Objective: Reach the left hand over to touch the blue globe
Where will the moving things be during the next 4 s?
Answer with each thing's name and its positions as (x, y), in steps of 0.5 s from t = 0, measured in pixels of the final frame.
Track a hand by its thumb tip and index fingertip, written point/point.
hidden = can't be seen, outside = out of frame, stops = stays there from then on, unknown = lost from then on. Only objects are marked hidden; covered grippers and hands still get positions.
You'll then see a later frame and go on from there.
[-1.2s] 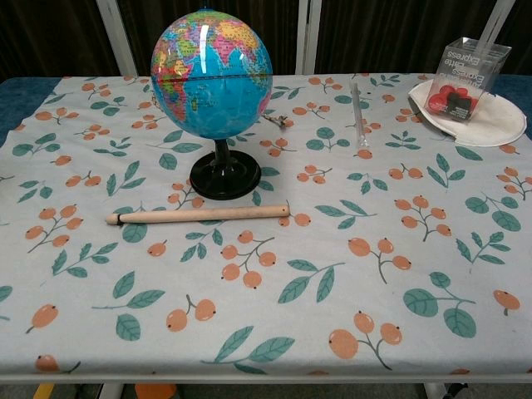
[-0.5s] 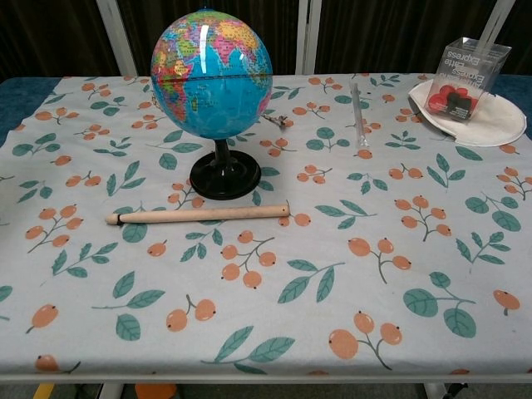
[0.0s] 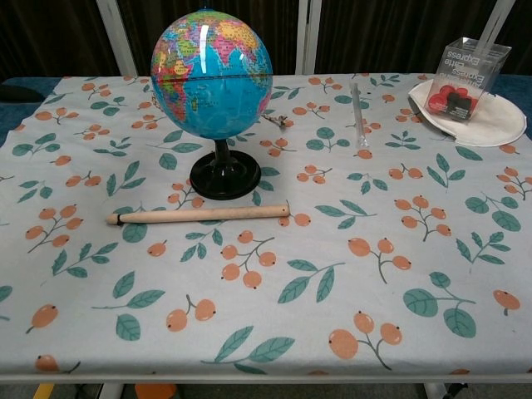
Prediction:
left robot hand: (42, 98)/(0, 0) (133, 122)/(179, 11) (159, 141)/(219, 31) (144, 146)/(198, 41) (113, 137)/(162, 31) (121, 122)/(169, 9) (170, 126)/(222, 12) (165, 135)/(216, 29) (125, 128)/(171, 25)

